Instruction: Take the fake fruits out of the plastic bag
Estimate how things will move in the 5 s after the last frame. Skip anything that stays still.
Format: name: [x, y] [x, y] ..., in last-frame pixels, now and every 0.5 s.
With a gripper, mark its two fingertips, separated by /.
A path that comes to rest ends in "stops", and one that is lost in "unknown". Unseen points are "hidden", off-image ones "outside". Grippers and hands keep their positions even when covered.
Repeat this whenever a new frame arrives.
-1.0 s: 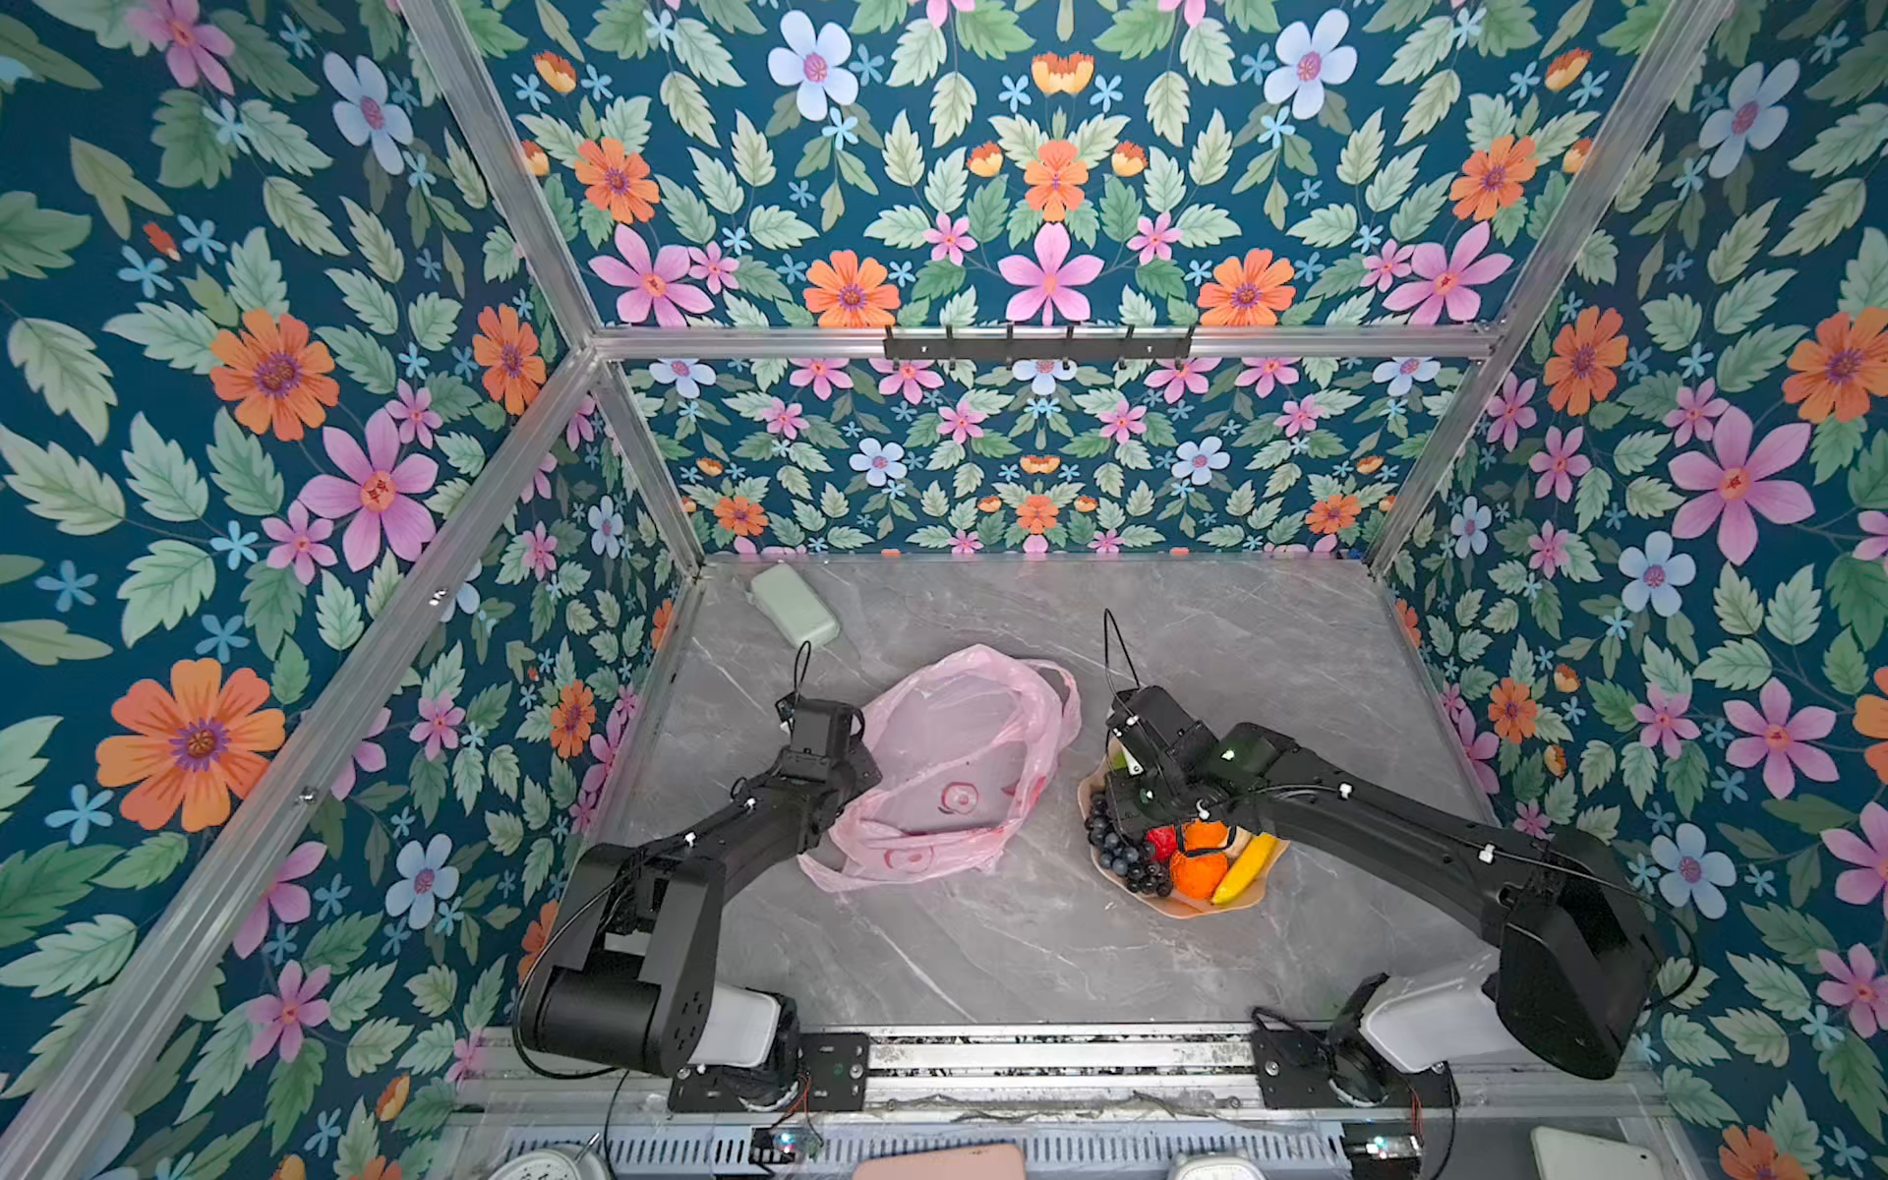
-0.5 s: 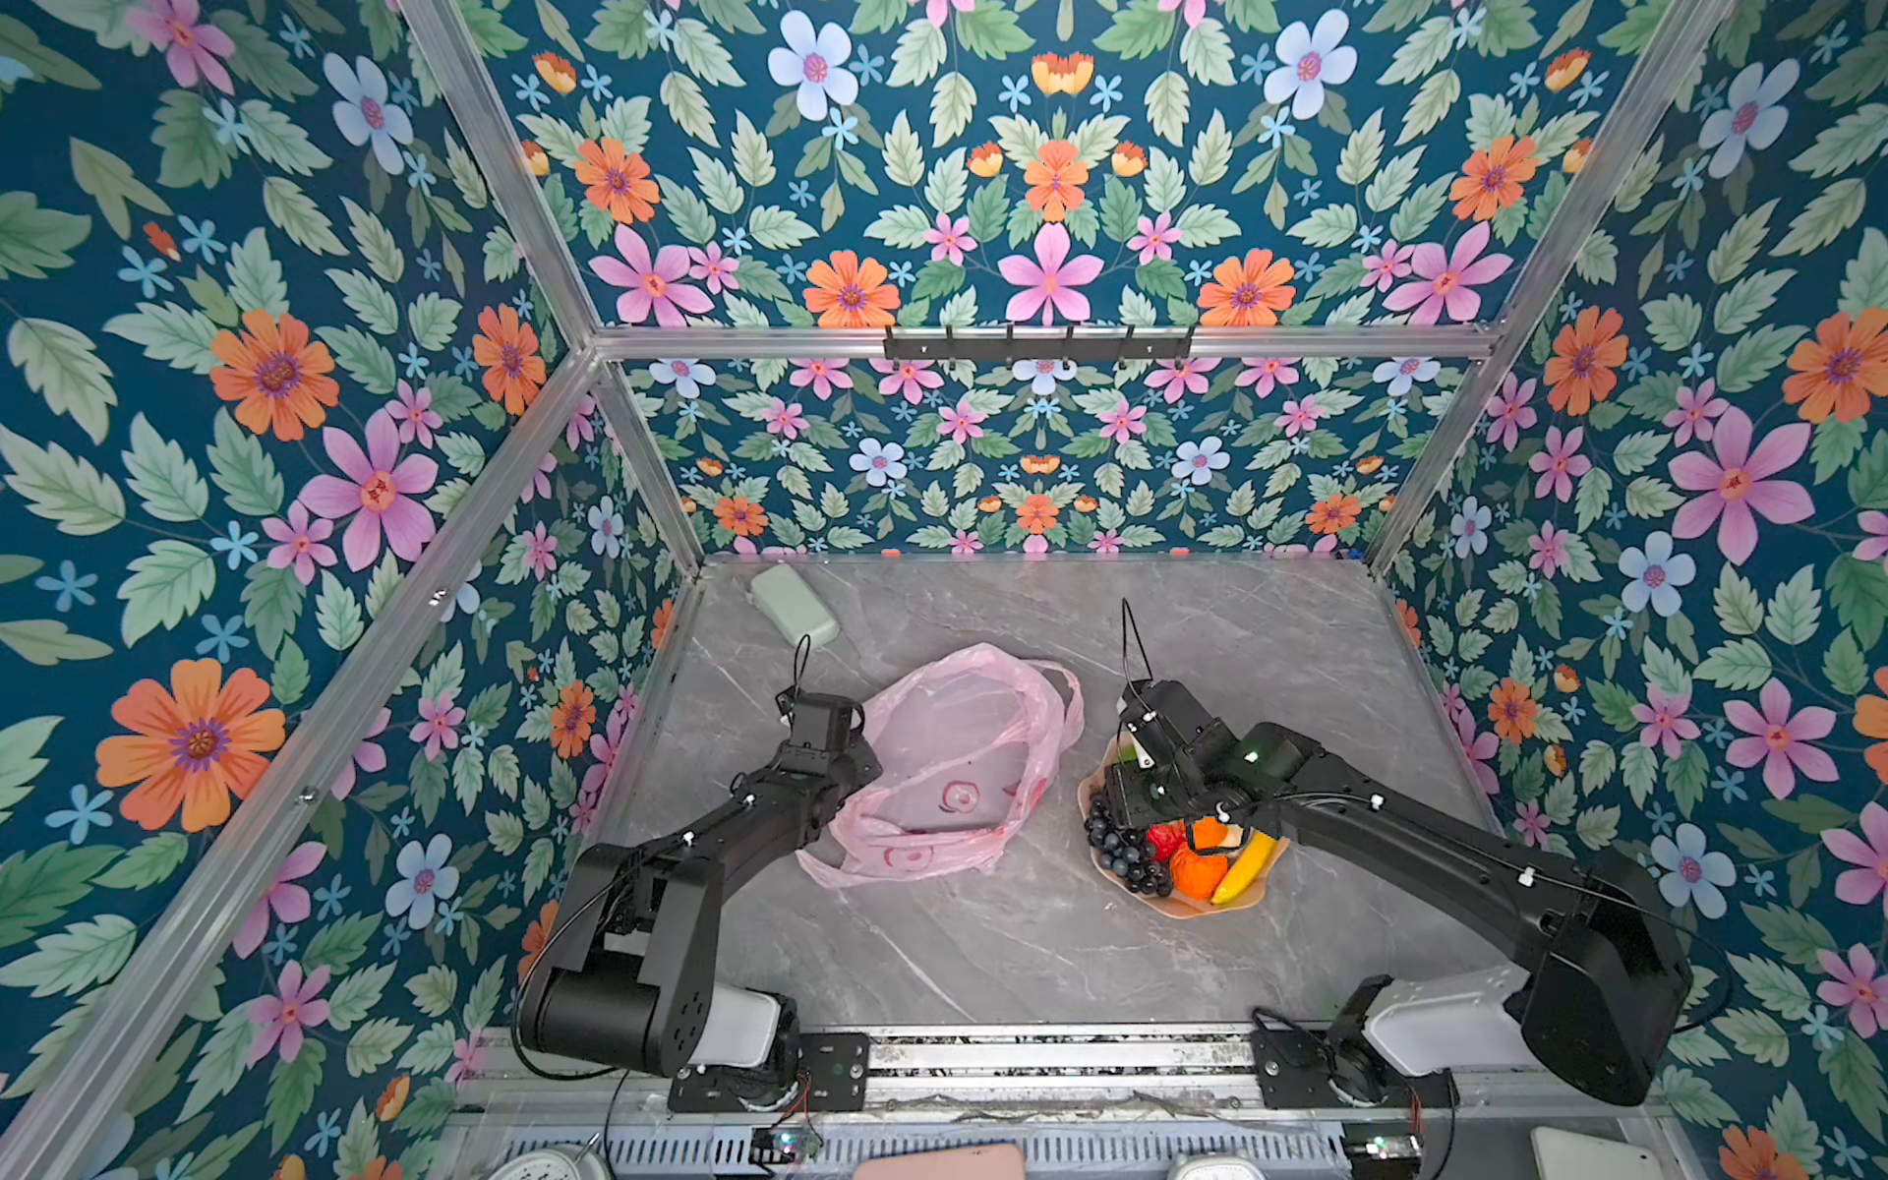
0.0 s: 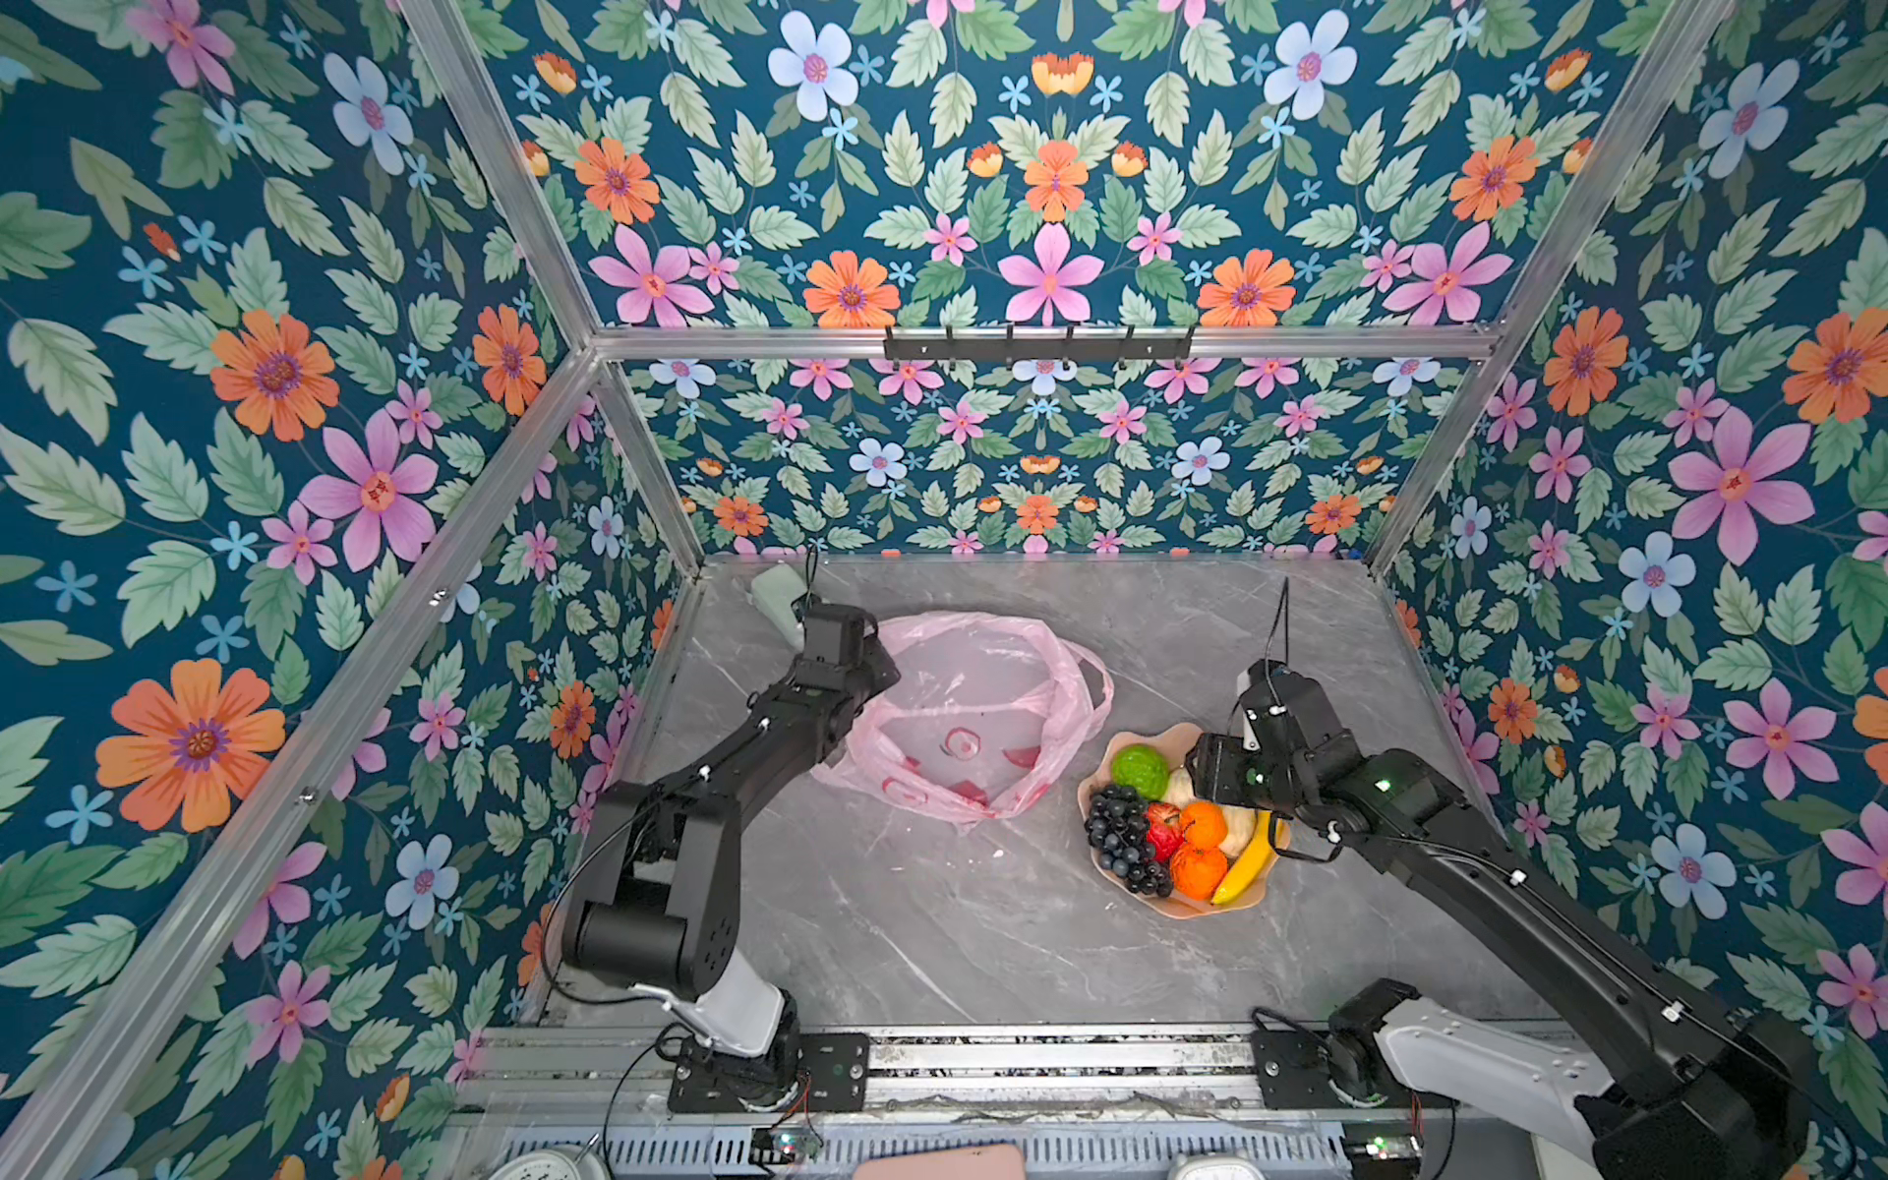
pink plastic bag: [968, 714] [1037, 635] [1067, 606] stops
pink scalloped bowl of fake fruit: [1183, 820] [1183, 820] [1183, 820] [1183, 820] [1183, 820] [1183, 820] [1174, 817] [1150, 810] [1112, 802] [1077, 792] [1065, 788]
left gripper: [885, 664]/[897, 676] [958, 574]/[967, 589] [992, 553]/[996, 570] [1013, 534]/[1014, 558] [978, 607]/[986, 639] [954, 686]/[963, 723] [950, 724]/[956, 763] [945, 729]/[951, 772] [928, 741]/[937, 785] [916, 747]/[925, 792] [893, 749]/[908, 789]
right gripper: [1195, 749]/[1195, 788] [1262, 758]/[1254, 797] [1260, 760]/[1252, 799] [1266, 753]/[1257, 790] [1276, 771]/[1297, 816] [1259, 783]/[1300, 843] [1225, 783]/[1275, 847] [1192, 779]/[1245, 838] [1150, 775]/[1207, 828] [1109, 756]/[1168, 812] [1111, 746]/[1165, 798]

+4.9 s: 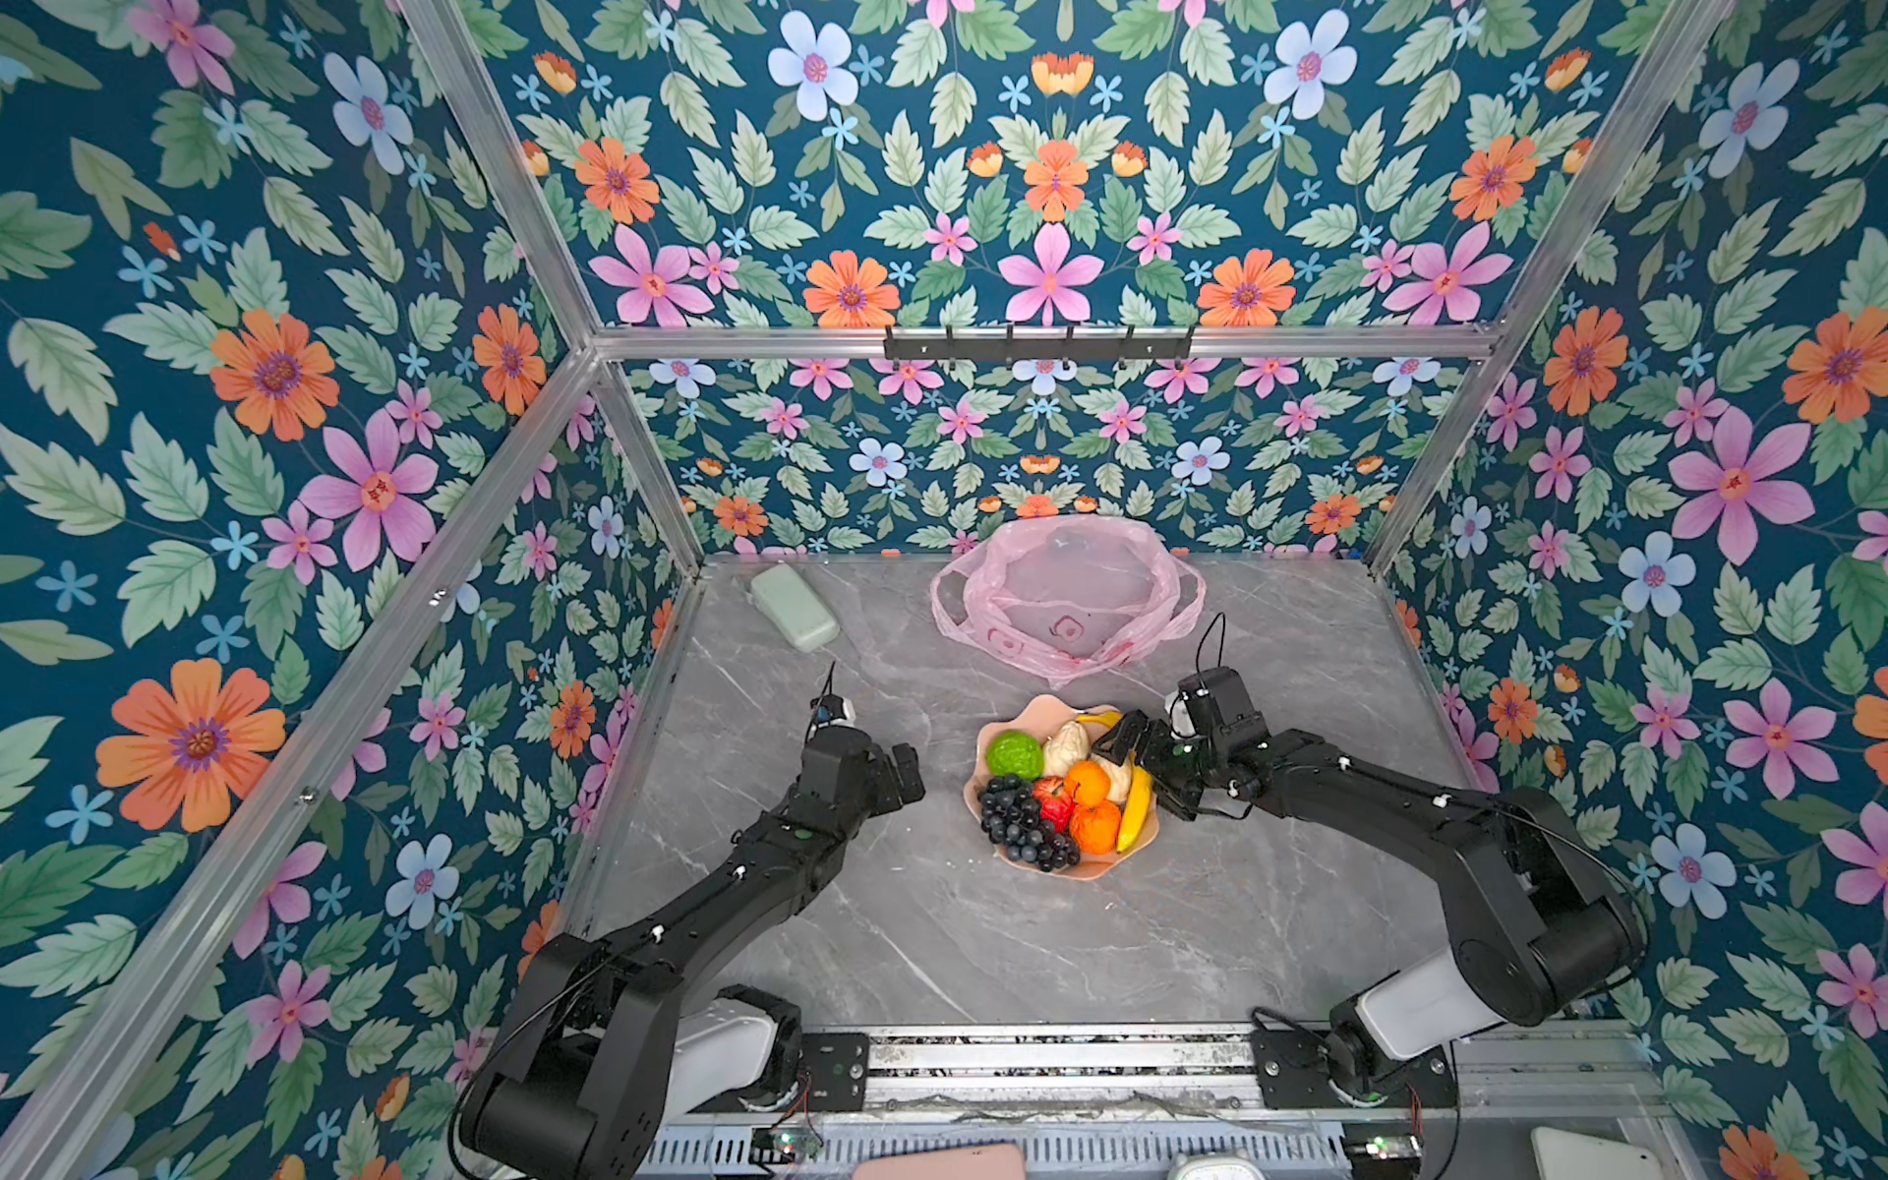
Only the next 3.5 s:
left gripper: [912, 749]/[920, 796] [818, 749]/[857, 760] [724, 749]/[794, 724] [716, 739]/[802, 713] [725, 722]/[809, 704] stops
right gripper: [1097, 749]/[1156, 802] [1163, 731]/[1201, 778] [1229, 712]/[1245, 754] [1261, 719]/[1290, 735] [1251, 723]/[1316, 719] [1251, 721]/[1330, 721] stops

